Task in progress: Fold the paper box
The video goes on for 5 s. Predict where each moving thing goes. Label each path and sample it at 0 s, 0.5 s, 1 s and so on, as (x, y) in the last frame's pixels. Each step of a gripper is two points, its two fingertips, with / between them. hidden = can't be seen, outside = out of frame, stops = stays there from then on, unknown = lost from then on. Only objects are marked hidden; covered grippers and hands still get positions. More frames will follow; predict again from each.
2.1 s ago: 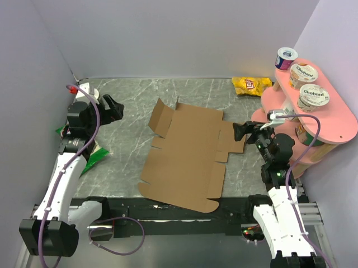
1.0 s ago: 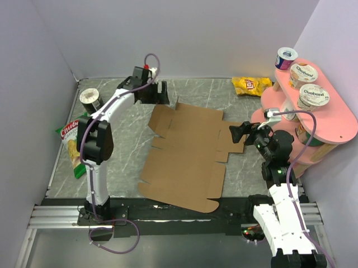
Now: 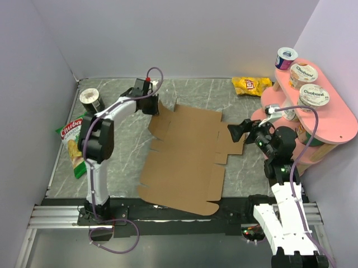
brown cardboard box: (187, 156) (179, 150) (176, 142) (175, 140) stops
robot's left gripper: (159, 114)/(159, 114) (142, 105)/(142, 105) (138, 109)/(138, 109) (134, 110)/(134, 110) (135, 110)/(135, 110) (136, 111)/(136, 111) (136, 111)/(136, 111) (121, 104)/(141, 112) (136, 87)/(154, 92) (140, 88)/(153, 91) (148, 90)/(150, 91)
robot's right gripper: (229, 124)/(246, 122) (226, 113)/(241, 115) (229, 101)/(244, 102) (228, 101)/(239, 100) (221, 102)/(232, 97) (217, 104)/(226, 99) (213, 101)/(218, 100) (214, 106)/(214, 106) (213, 104)/(213, 104) (212, 104)/(212, 104) (210, 105)/(210, 105)

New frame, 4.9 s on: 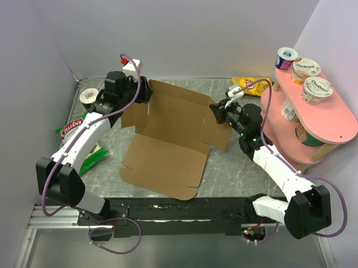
brown cardboard box: (172, 138) (175, 146) (175, 125) (180, 144) (181, 150) (182, 152) (185, 154) (183, 141) (190, 148) (194, 151) (196, 151)
robot's left gripper: (145, 90)/(153, 91) (146, 100)/(146, 100) (139, 87)/(139, 87) (141, 108)/(141, 108) (145, 113)/(145, 113) (148, 117)/(148, 117) (149, 121)/(149, 121) (150, 101)/(150, 101) (159, 111)/(159, 111) (159, 112)/(159, 112) (152, 106)/(161, 113)
robot's right gripper: (210, 105)/(210, 105) (204, 109)/(220, 102) (208, 100)/(221, 101) (178, 107)/(187, 114) (184, 99)/(190, 110) (187, 99)/(193, 111) (188, 101)/(194, 112) (185, 109)/(200, 107) (189, 105)/(202, 90) (190, 111)/(196, 98) (191, 109)/(191, 108)

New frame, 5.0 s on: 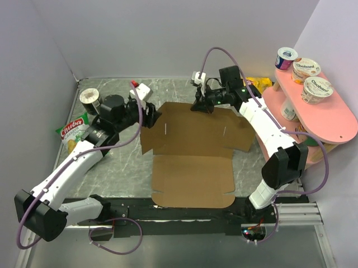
brown cardboard box: (196, 151) (195, 153) (195, 154) (195, 154) (195, 154) (195, 154) (195, 153) (199, 149) (199, 144) stops
robot's left gripper: (151, 104)/(161, 112) (143, 91)/(156, 103) (154, 96)/(163, 107) (164, 98)/(170, 110) (172, 98)/(176, 107) (177, 99)/(179, 105) (174, 92)/(182, 101) (123, 77)/(138, 84) (124, 103)/(136, 104) (150, 123)/(158, 128) (148, 123)/(156, 131)
robot's right gripper: (191, 109)/(191, 109) (193, 110)/(193, 110) (194, 109)/(194, 109) (194, 109)/(194, 109) (195, 109)/(195, 109) (195, 110)/(195, 110) (197, 108)/(197, 108) (206, 103)/(206, 103) (211, 97)/(211, 97) stops

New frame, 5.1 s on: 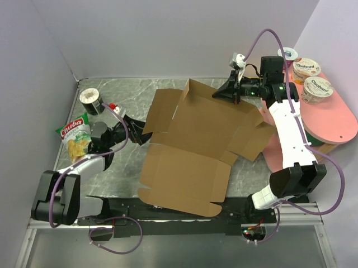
robot's left gripper: (148, 124)/(156, 131) (153, 128)/(159, 137) (161, 133)/(166, 141) (164, 138)/(169, 141) (170, 138)/(175, 140) (159, 132)/(165, 139) (158, 124)/(163, 139) (160, 124)/(166, 140) (165, 128)/(168, 138) (168, 134)/(169, 137) (170, 136)/(170, 136)
robot's right gripper: (213, 95)/(213, 95) (213, 94)/(213, 94) (213, 96)/(213, 96) (211, 102)/(211, 102) (213, 102)/(213, 102) (211, 102)/(211, 102) (212, 97)/(212, 97) (214, 98)/(214, 98) (215, 99)/(215, 99) (215, 102)/(215, 102) (216, 104)/(216, 104)

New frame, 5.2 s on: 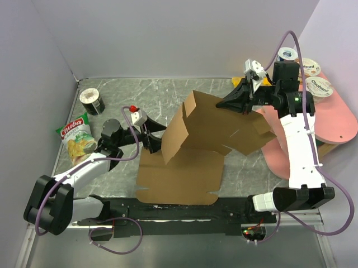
brown cardboard box: (199, 147) (185, 151) (176, 158) (176, 156) (175, 154) (172, 161) (169, 167) (169, 171) (173, 167) (178, 162) (182, 159)
robot's left gripper: (167, 128)/(171, 142) (147, 131)/(157, 141) (134, 134)/(145, 137) (126, 138)/(139, 137) (131, 145)/(142, 143) (142, 156)/(150, 154) (145, 155)/(152, 153) (148, 154)/(154, 152) (152, 157)/(157, 155) (154, 154)/(161, 153) (143, 141)/(155, 143)
robot's right gripper: (215, 104)/(215, 104) (200, 106)/(200, 106) (195, 109)/(195, 109) (200, 103)/(200, 103) (185, 110)/(185, 110) (175, 120)/(175, 120) (167, 130)/(167, 130) (162, 145)/(162, 145) (162, 161)/(162, 161) (174, 147)/(174, 147) (184, 131)/(184, 131)

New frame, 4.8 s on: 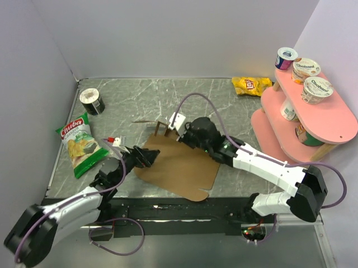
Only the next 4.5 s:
brown cardboard box: (181, 160) (182, 159) (185, 156) (188, 154) (191, 153) stops
robot's left gripper: (147, 148)/(159, 150) (121, 117)/(135, 115) (125, 124)/(137, 120) (142, 121)/(153, 122) (145, 119)/(156, 120) (151, 116)/(159, 116) (155, 120)/(164, 120) (157, 121)/(166, 124) stops
robot's right gripper: (182, 133)/(182, 133) (185, 128)/(185, 128) (188, 120)/(188, 120) (189, 115)/(189, 115) (191, 113)/(191, 113) (194, 111)/(194, 111) (193, 113)/(193, 113) (192, 115)/(192, 115) (192, 116)/(192, 116) (194, 118)/(194, 118)

